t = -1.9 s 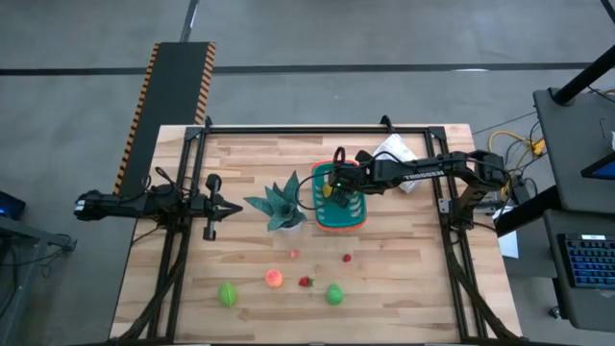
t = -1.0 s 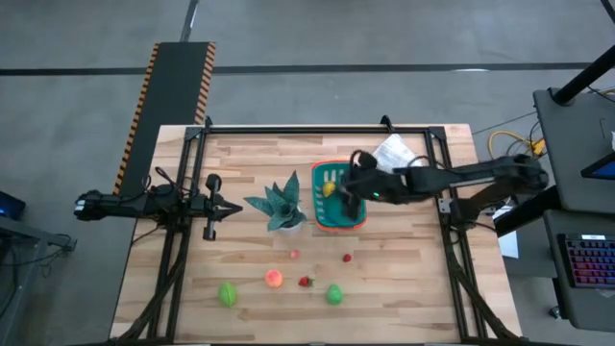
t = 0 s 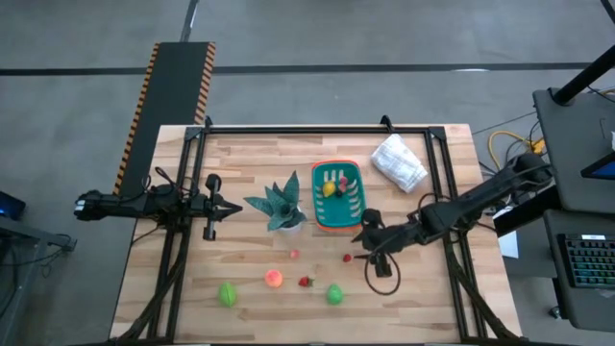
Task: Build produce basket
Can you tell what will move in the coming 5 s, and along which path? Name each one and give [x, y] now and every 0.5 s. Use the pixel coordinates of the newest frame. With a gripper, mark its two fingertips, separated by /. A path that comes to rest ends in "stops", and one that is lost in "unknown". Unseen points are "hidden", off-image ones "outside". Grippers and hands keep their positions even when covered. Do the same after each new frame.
small red berry: [347, 258] hidden hidden hidden hidden hidden hidden hidden [345, 254] [348, 242] [352, 225]
robot's right gripper: [354, 256]/[352, 242] [350, 266]/[349, 254] [348, 267]/[347, 255] [346, 268]/[344, 256] [346, 265]/[345, 260] [347, 268]/[346, 261] [348, 268]/[347, 261] [348, 267]/[348, 262] [346, 262]/[345, 257] [346, 240]/[345, 235] [353, 226]/[353, 221]

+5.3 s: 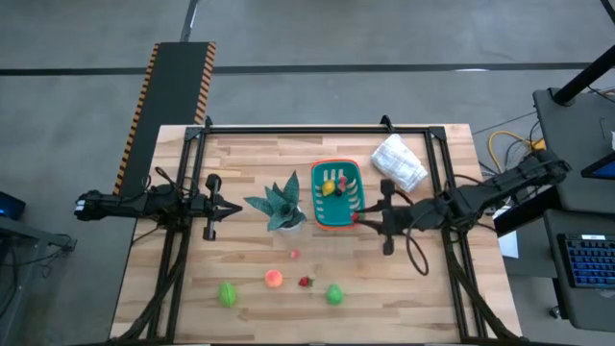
small red berry: [355, 216] [358, 205] [358, 194] [353, 183] [349, 179] hidden hidden hidden hidden hidden hidden
robot's right gripper: [354, 218]/[354, 213] [359, 204]/[359, 199] [358, 196]/[357, 192] [354, 181]/[354, 177] [345, 179]/[346, 176] [332, 181]/[334, 177] [329, 181]/[330, 177] [330, 178]/[332, 174] [335, 178]/[337, 174] [341, 181]/[343, 177] [341, 182]/[344, 175]

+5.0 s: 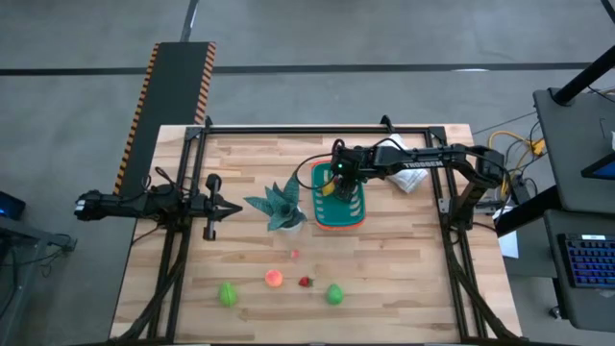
robot's right gripper: [341, 182]/[344, 175] [339, 180]/[344, 167] [354, 204]/[355, 188] [374, 264]/[365, 245] [365, 276]/[356, 250] [371, 287]/[363, 263] [376, 302]/[367, 277] [371, 299]/[363, 273] [355, 311]/[347, 287] [341, 309]/[335, 286] [338, 309]/[333, 287]

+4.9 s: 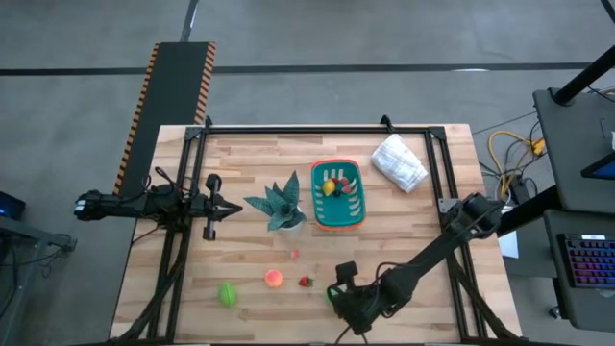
green lime: [334, 294] [334, 294] [334, 294] [335, 293] [335, 292] [335, 291] [335, 290] [335, 290] [336, 290] [338, 287] [342, 267]
robot's right gripper: [339, 309]/[333, 286] [338, 308]/[332, 286] [337, 307]/[331, 286] [334, 303]/[329, 282] [331, 304]/[325, 283] [336, 300]/[330, 280] [337, 299]/[331, 279] [338, 299]/[332, 278] [337, 294]/[333, 281] [340, 291]/[336, 278] [338, 274]/[335, 260]

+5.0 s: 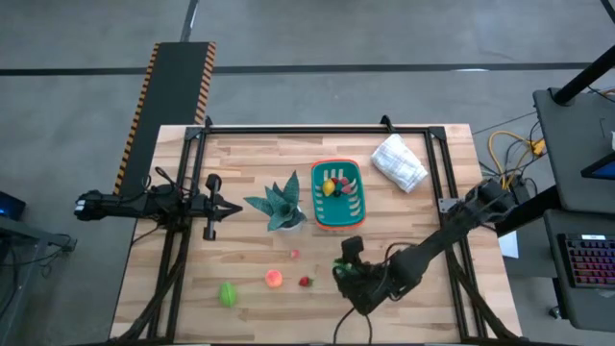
green lime: [342, 267] [339, 230] [335, 202] [336, 181] [340, 175] [342, 175] [341, 173] [342, 177] [339, 181] stops
robot's right gripper: [338, 274]/[335, 260] [337, 238]/[336, 223] [333, 211]/[332, 197] [333, 189]/[332, 175] [339, 182]/[339, 169] [336, 182]/[338, 170] [335, 177]/[340, 167] [335, 179]/[342, 170] [333, 181]/[340, 172] stops

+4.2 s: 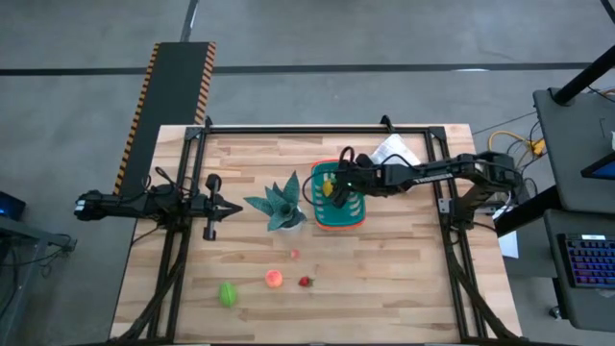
robot's right gripper: [333, 183]/[340, 174] [332, 185]/[339, 175] [331, 186]/[339, 174] [329, 185]/[336, 171] [337, 212]/[337, 195] [364, 220]/[363, 209] [357, 199]/[357, 199] [367, 200]/[367, 200] [379, 209]/[379, 209] [387, 210]/[387, 210] [390, 208]/[390, 208]

